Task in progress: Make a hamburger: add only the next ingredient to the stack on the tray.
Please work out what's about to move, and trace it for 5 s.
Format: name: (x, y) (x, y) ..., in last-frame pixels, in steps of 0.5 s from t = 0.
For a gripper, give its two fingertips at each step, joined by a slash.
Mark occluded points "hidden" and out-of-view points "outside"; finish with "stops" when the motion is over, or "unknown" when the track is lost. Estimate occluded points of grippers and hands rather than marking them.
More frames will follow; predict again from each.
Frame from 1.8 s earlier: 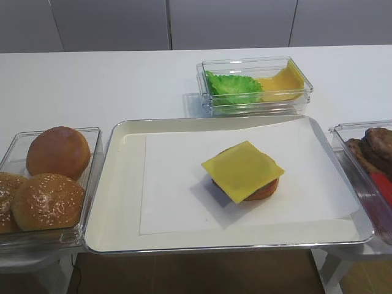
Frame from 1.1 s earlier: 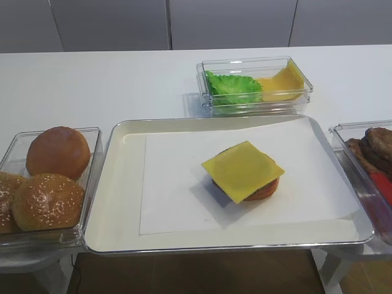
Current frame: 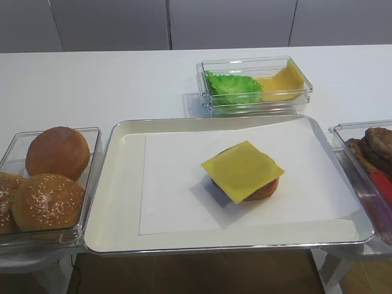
sesame top bun: (1, 203) (1, 203) (1, 203) (1, 203) (1, 203) (2, 202) (2, 202) (2, 196) (2, 181) (1, 147) (18, 118)
robot's left gripper: outside outside outside outside outside/(1, 175) outside outside outside outside outside outside

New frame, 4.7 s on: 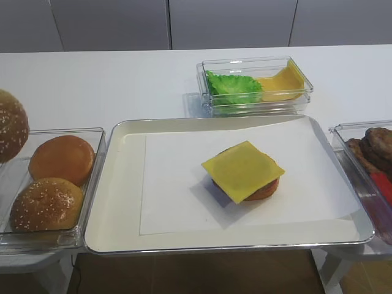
sesame top bun: (0, 126) (32, 112) (75, 104) (153, 111) (232, 118) (250, 130) (255, 142) (255, 146) (254, 148) (253, 152) (255, 154)
robot's left gripper: outside outside (54, 83)/(60, 80) (154, 108)/(161, 105) (226, 111)/(232, 106) (239, 131)/(245, 126) (242, 134)/(247, 129) (242, 136)/(247, 131) (240, 140)/(245, 135) (237, 147)/(243, 142) (232, 152)/(243, 143)

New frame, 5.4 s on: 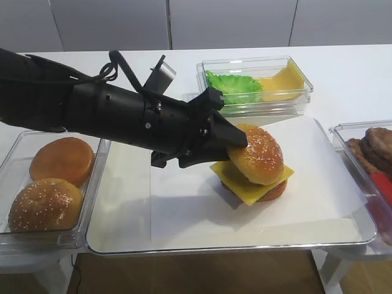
sesame top bun: (255, 154) (253, 154) (251, 156) (252, 159) (255, 163) stops
robot's left gripper: (231, 153)/(244, 142) (223, 150)/(238, 135) (218, 151)/(238, 132) (219, 153)/(241, 133) (221, 155)/(244, 135) (207, 150)/(231, 134) (132, 137)/(159, 128) outside/(32, 131) outside outside outside

